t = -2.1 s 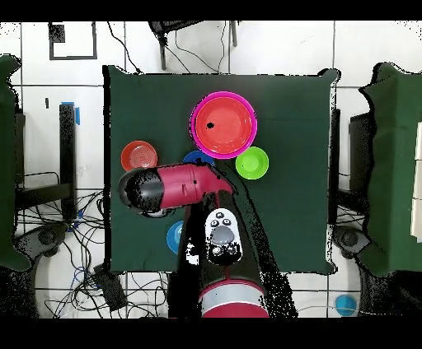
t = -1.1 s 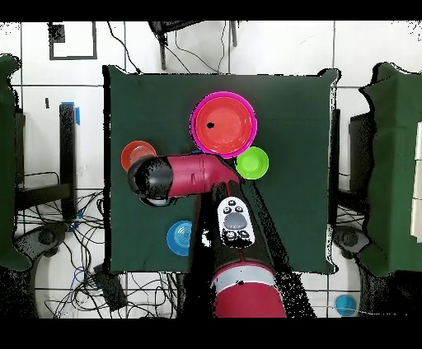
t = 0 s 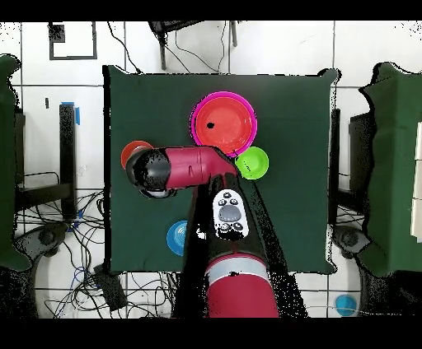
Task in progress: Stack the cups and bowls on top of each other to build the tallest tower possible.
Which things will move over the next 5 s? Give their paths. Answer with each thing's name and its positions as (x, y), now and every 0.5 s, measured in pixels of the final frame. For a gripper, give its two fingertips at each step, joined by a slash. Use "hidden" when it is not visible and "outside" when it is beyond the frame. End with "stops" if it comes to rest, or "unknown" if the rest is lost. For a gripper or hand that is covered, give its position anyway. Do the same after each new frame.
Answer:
gripper: (165, 174)/(178, 178) (167, 173)/(179, 177) (167, 173)/(179, 176) (169, 166)/(181, 170) (164, 160)/(177, 165) (160, 154)/(174, 159) (153, 159)/(166, 163) (140, 166)/(154, 170) (141, 165)/(155, 168) (144, 163)/(158, 167) (147, 169)/(160, 173)

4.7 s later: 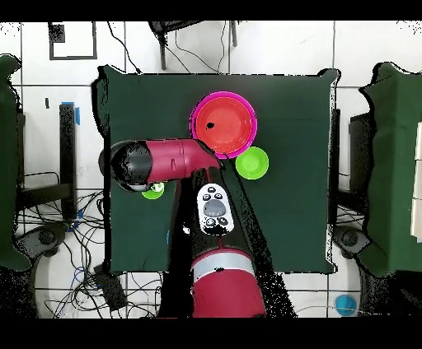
gripper: (145, 166)/(159, 170) (149, 171)/(162, 174) (150, 171)/(163, 175) (151, 172)/(163, 176) (154, 175)/(166, 179) (154, 173)/(167, 176) (154, 173)/(167, 176) (154, 173)/(166, 176) (153, 178)/(166, 182) stops

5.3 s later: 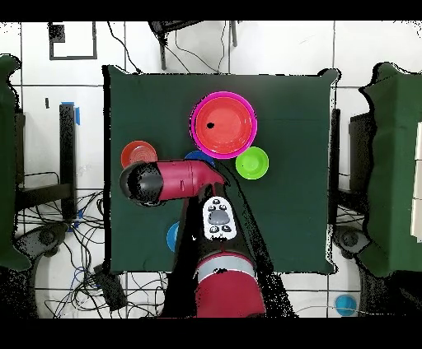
gripper: (157, 178)/(169, 182) (158, 180)/(171, 183) (163, 181)/(175, 185) (165, 181)/(177, 184) (166, 181)/(178, 185) (163, 182)/(175, 185) (164, 186)/(177, 189) (165, 187)/(178, 190) (175, 188)/(188, 192) (184, 189)/(197, 194) (178, 191)/(191, 195)

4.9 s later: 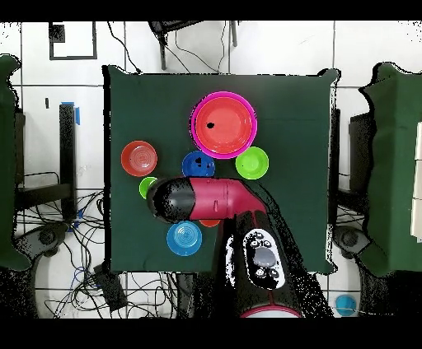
gripper: (178, 191)/(191, 195) (165, 193)/(178, 197) (158, 195)/(171, 198) (156, 195)/(169, 198) (157, 196)/(171, 199) (159, 195)/(172, 198) (161, 188)/(174, 192) (163, 190)/(175, 193) (169, 198)/(181, 202) (170, 199)/(182, 203) (164, 201)/(176, 204)

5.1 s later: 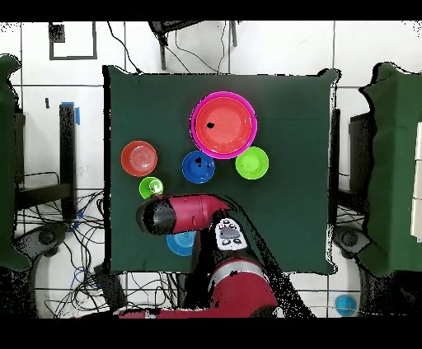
green plastic cup: (152, 188) (152, 188) (152, 188) (152, 188) (152, 188) (152, 189) (151, 191) (149, 196) (157, 198) (168, 192) (178, 190)
gripper: (164, 201)/(176, 204) (154, 202)/(167, 204) (145, 201)/(158, 203) (151, 201)/(164, 204) (158, 200)/(170, 203) (161, 200)/(173, 203) (161, 200)/(174, 203) (163, 202)/(175, 204) (162, 199)/(175, 202) stops

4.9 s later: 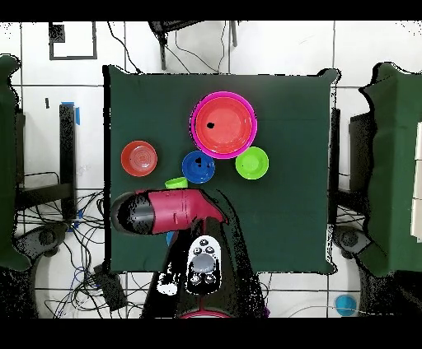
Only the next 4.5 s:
gripper: (162, 197)/(175, 201) (170, 189)/(184, 192) (181, 172)/(194, 175) (195, 166)/(208, 170) (210, 162)/(222, 167) (205, 154)/(216, 160) (213, 139)/(225, 146) (253, 116)/(265, 126) (273, 112)/(287, 122) (251, 111)/(267, 119)

